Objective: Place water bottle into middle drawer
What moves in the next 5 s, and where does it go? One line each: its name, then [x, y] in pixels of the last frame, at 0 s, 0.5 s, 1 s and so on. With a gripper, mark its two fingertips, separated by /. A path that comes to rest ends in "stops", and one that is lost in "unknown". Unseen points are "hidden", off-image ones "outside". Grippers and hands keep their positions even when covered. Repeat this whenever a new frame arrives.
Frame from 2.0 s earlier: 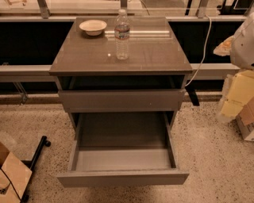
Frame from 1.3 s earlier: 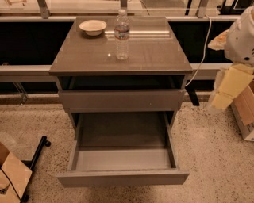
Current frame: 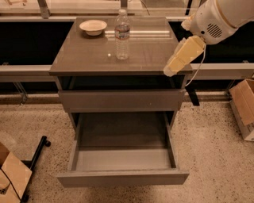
clear plastic water bottle: [122, 35] [122, 35] [122, 35] [122, 35] [122, 35] [122, 35] [122, 33] [133, 37] [138, 52] [140, 72] [131, 95]
robot gripper with yellow fingers: [167, 74]/[182, 25] [148, 71]/[172, 36] [134, 62]/[160, 36] [123, 53]/[148, 33] [118, 47]/[139, 29] [115, 41]/[131, 28] [114, 37]/[121, 31] [125, 41]/[133, 31] [130, 58]/[138, 45] [132, 80]/[140, 65] [124, 101]/[131, 87]

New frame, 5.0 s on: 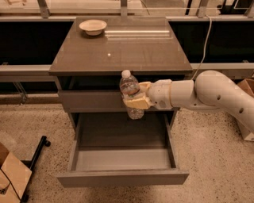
clear plastic water bottle: [131, 95] [128, 96] [123, 107] [117, 123] [115, 131] [114, 132] [112, 129] [110, 131] [108, 135] [106, 139] [103, 144]
robot gripper with yellow fingers: [124, 101]/[131, 87] [121, 103]/[128, 88] [116, 114]/[123, 99] [111, 130]/[117, 115] [108, 137]/[115, 123] [107, 138]/[114, 124] [106, 136]/[112, 122] [106, 137]/[111, 124] [104, 141]/[109, 128] [101, 145]/[107, 132] [101, 153]/[107, 130]

